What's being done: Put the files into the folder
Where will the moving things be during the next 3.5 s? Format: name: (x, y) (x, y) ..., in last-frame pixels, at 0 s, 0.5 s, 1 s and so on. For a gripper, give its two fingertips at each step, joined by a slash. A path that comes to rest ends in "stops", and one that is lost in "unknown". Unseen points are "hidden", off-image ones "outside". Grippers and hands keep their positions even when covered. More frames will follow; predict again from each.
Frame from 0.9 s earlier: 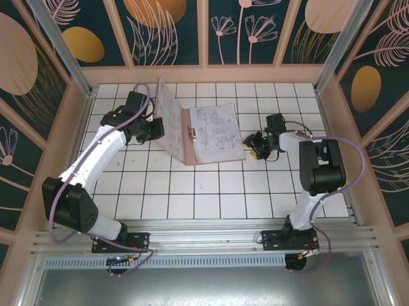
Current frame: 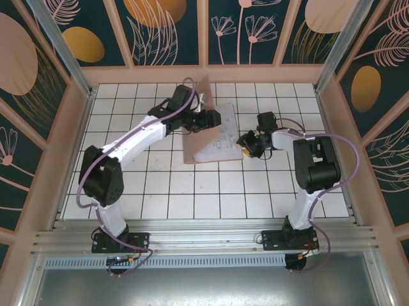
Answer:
robot's left gripper: (210, 125)/(220, 122) (225, 139)/(234, 135) (209, 123)/(227, 117) (147, 129)/(170, 121) (130, 143)/(154, 135) (126, 148)/(151, 143) (105, 156)/(128, 150) (106, 148)/(129, 143)
robot's right gripper: (238, 145)/(244, 151) (255, 132)/(262, 138) (261, 126)/(277, 140) (287, 142)/(308, 153) (280, 142)/(302, 148) (280, 140)/(302, 145) (281, 136)/(303, 141) (281, 136)/(303, 142)

